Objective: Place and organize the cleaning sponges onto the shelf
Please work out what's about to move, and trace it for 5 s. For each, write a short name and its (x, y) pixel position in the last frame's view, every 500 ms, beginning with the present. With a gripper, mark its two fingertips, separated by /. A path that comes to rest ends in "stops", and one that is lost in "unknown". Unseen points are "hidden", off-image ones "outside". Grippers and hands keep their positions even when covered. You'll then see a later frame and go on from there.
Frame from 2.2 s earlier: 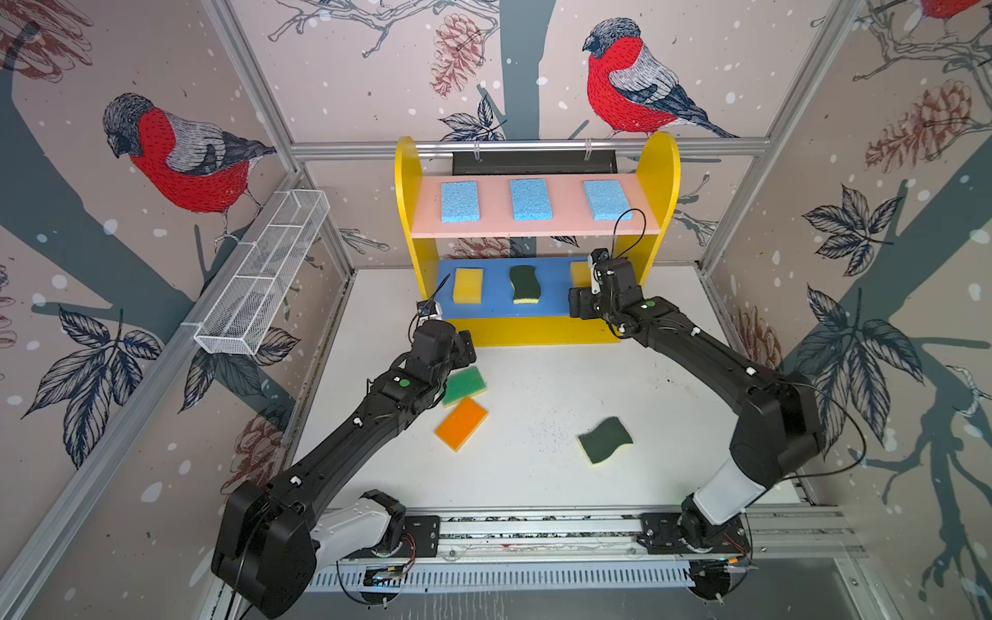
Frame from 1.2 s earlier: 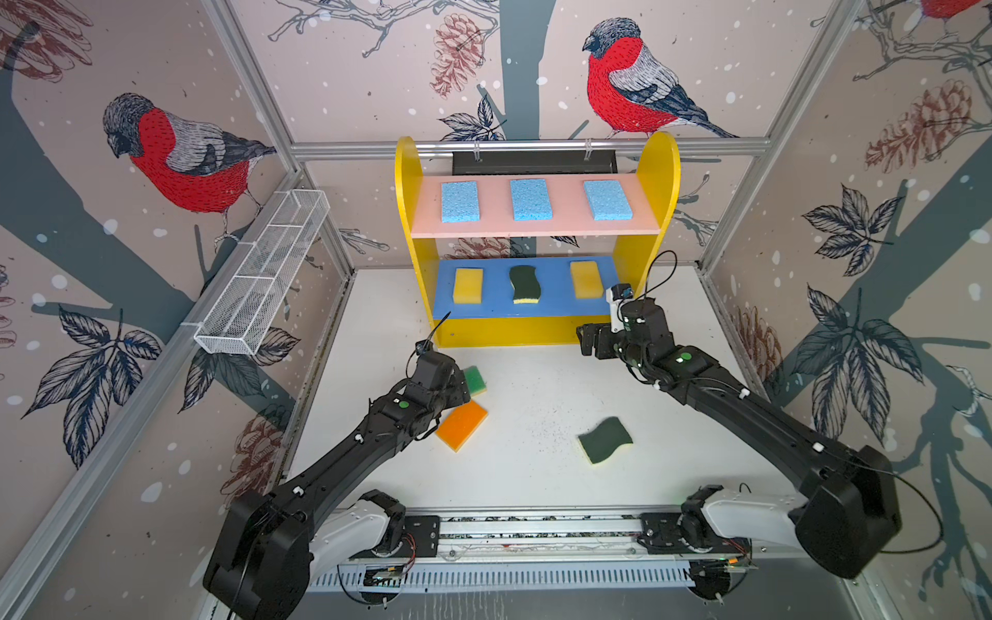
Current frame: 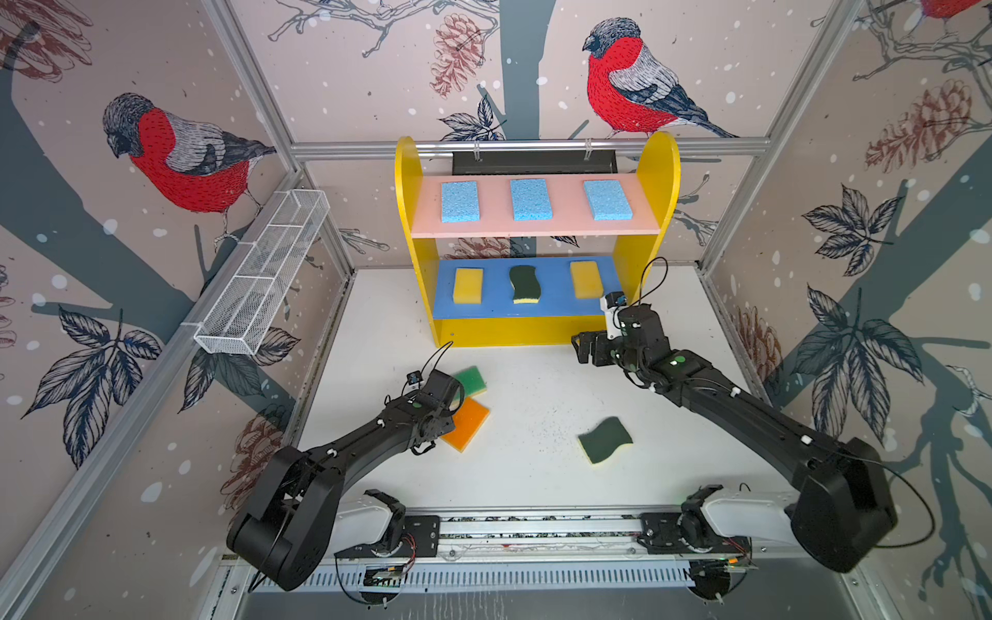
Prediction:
orange sponge: (465, 423) (488, 420) (511, 418) (520, 419) stops
robot's left gripper: (423, 427)/(441, 420) (448, 420)/(466, 415) (477, 408)/(495, 405) (511, 402)/(528, 402) (495, 390)/(516, 392) (448, 378)/(471, 375) (428, 379)/(442, 374) (433, 377)/(438, 376) (439, 385)/(444, 383) (455, 395)/(465, 392) (450, 390)/(462, 386)

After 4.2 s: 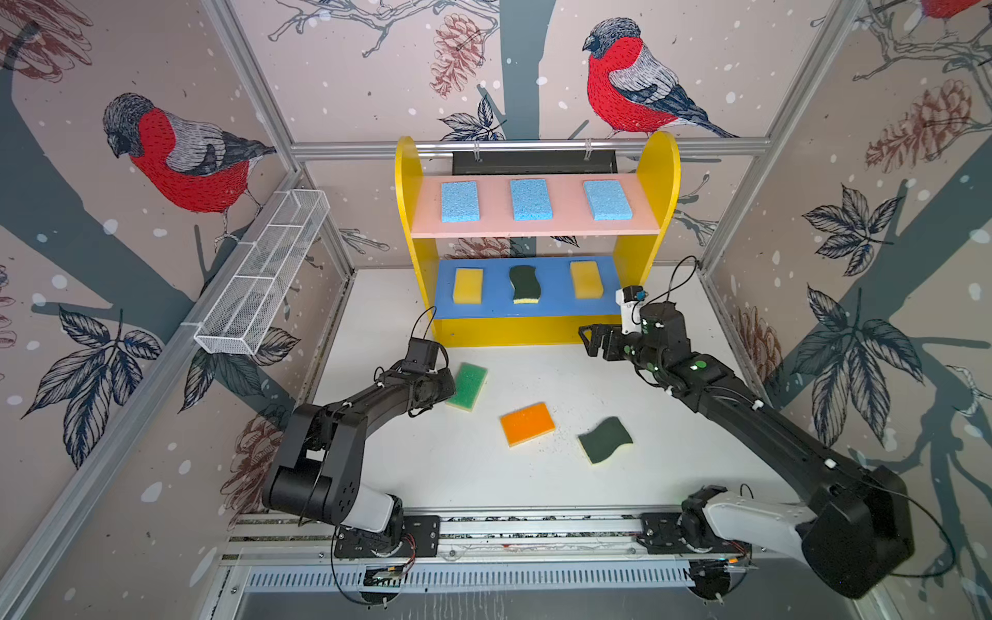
robot's left gripper: (444, 390)/(449, 388) (448, 392)/(463, 386) (453, 393)/(458, 391) (455, 387)/(458, 386) (463, 371)/(466, 370) (442, 366)/(466, 361) (458, 385)/(488, 387) (452, 393)/(486, 396) (455, 398)/(489, 402) stops
robot's right gripper: (580, 330)/(614, 330) (583, 334)/(617, 333) (585, 335)/(619, 334) (588, 334)/(622, 332) (588, 336)/(623, 334) (587, 336)/(621, 335) (586, 337)/(620, 335) (586, 339)/(620, 339) (588, 342)/(621, 341) (588, 345)/(622, 345) (587, 351)/(621, 350)

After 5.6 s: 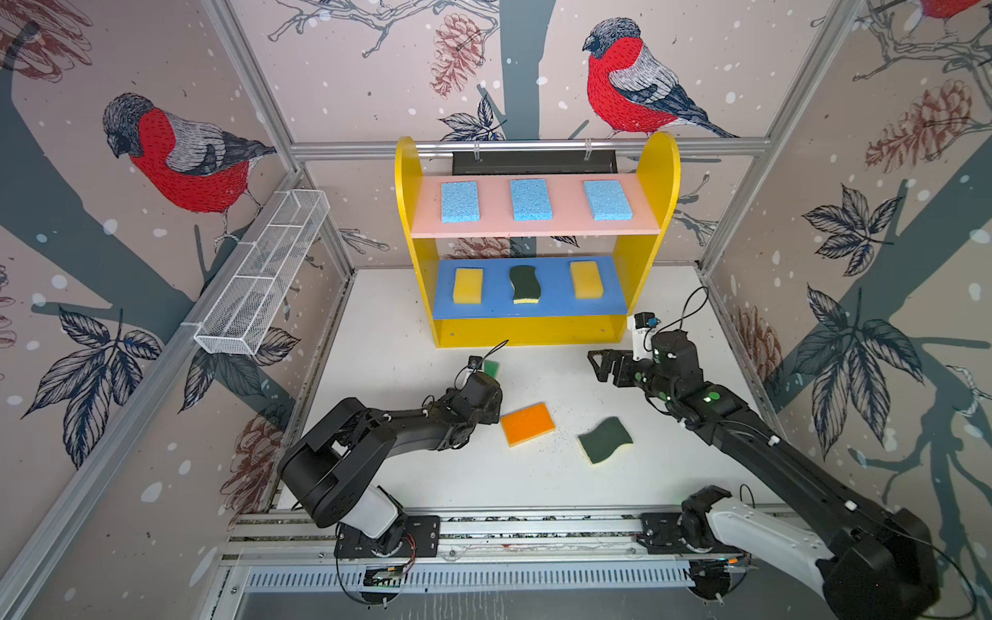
bright green rectangular sponge: (485, 381) (487, 380) (487, 380) (485, 380) (468, 381) (466, 364) (465, 347) (467, 336) stops
robot's left gripper: (464, 397)/(495, 401) (464, 393)/(497, 397) (467, 392)/(498, 396) (468, 395)/(494, 398) (453, 397)/(478, 396) (451, 381)/(475, 380) (453, 363)/(476, 363) (455, 353)/(478, 352) (456, 346)/(479, 346) stops
robot's right gripper: (589, 354)/(622, 354) (590, 355)/(623, 355) (590, 355)/(623, 355) (589, 354)/(623, 354) (589, 356)/(622, 356) (584, 358)/(617, 358) (580, 357)/(612, 357) (577, 359)/(609, 358) (575, 360)/(606, 359) stops

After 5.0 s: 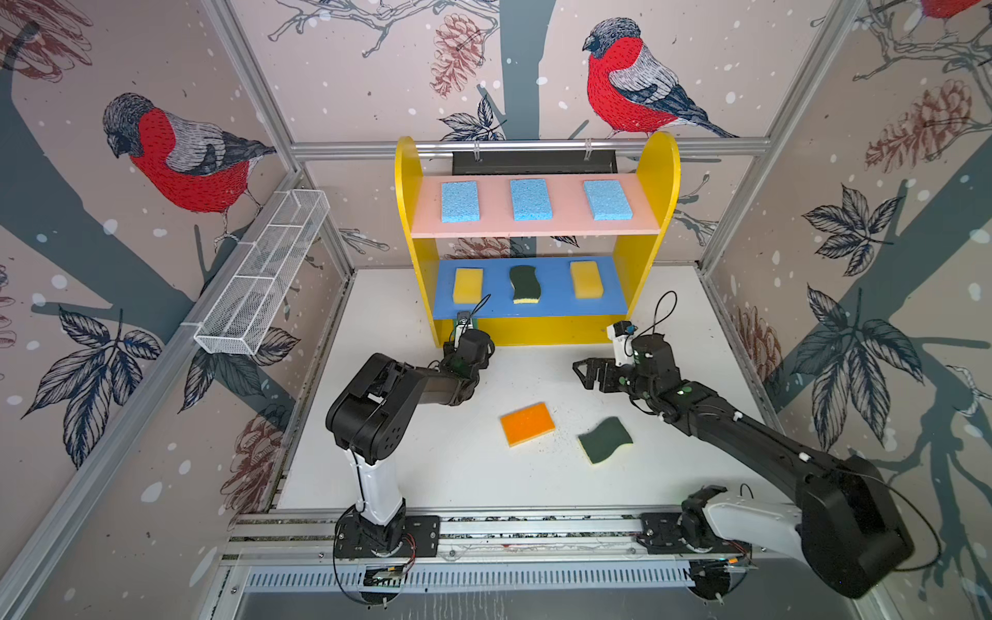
robot's left gripper: (455, 343)/(478, 342) (454, 342)/(479, 340) (454, 341)/(479, 340) (456, 337)/(480, 335) (454, 335)/(479, 334) (447, 349)/(473, 346) (456, 372)/(479, 369) (450, 390)/(469, 383) (455, 382)/(469, 375) (457, 377)/(470, 370) (459, 368)/(469, 362)

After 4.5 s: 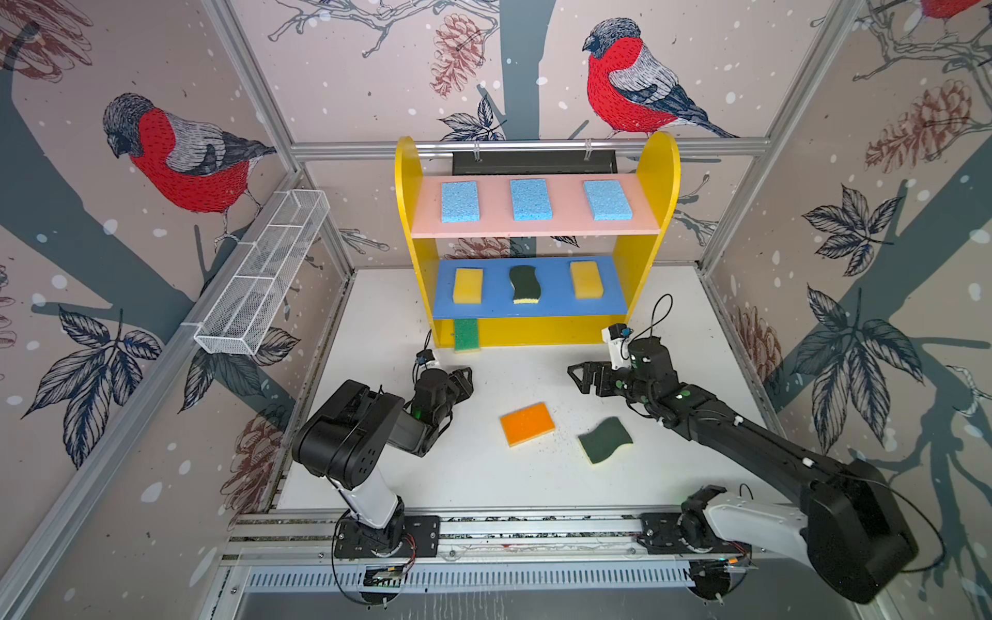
robot's left gripper: (457, 377)/(470, 370) (459, 368)/(469, 362) (459, 361)/(469, 355) (459, 355)/(469, 349) (459, 350)/(467, 344) (459, 348)/(468, 341) (459, 347)/(467, 340) (458, 349)/(465, 342) (463, 349)/(468, 343) stops

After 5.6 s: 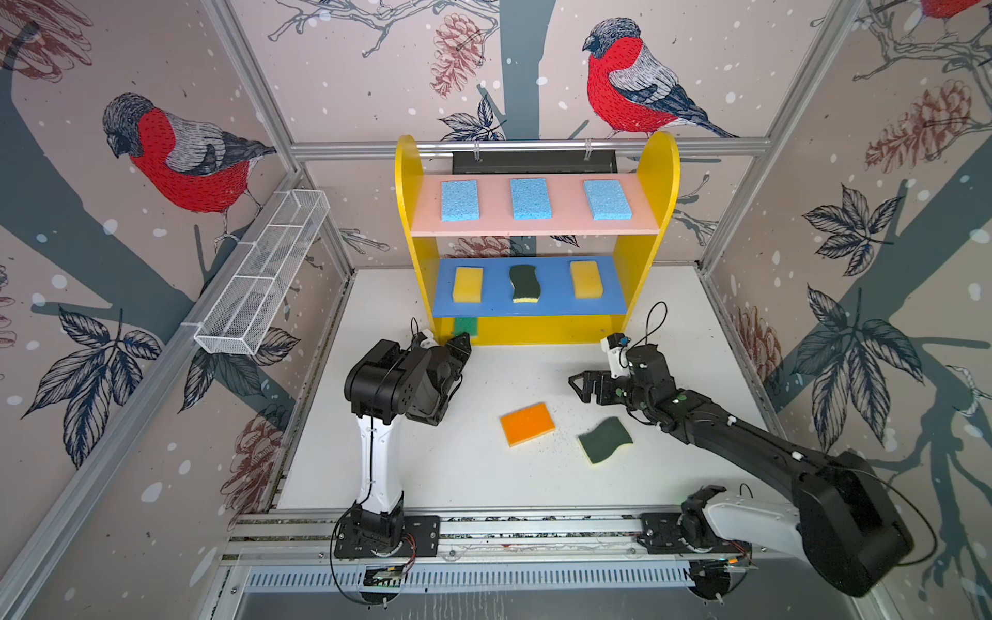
robot's left gripper: (465, 340)/(467, 335) (465, 337)/(468, 332) (465, 336)/(468, 331) (468, 342)/(471, 337) (467, 354)/(474, 347) (461, 360)/(481, 354) (468, 373)/(494, 376) (487, 393)/(512, 404) (496, 410)/(519, 422) (500, 414)/(523, 427) (512, 420)/(533, 436)
robot's right gripper: (570, 380)/(600, 379) (570, 380)/(600, 379) (570, 380)/(600, 379) (570, 380)/(600, 379) (571, 379)/(600, 379) (572, 378)/(603, 379) (581, 374)/(614, 379) (591, 379)/(625, 387) (592, 384)/(625, 392) stops

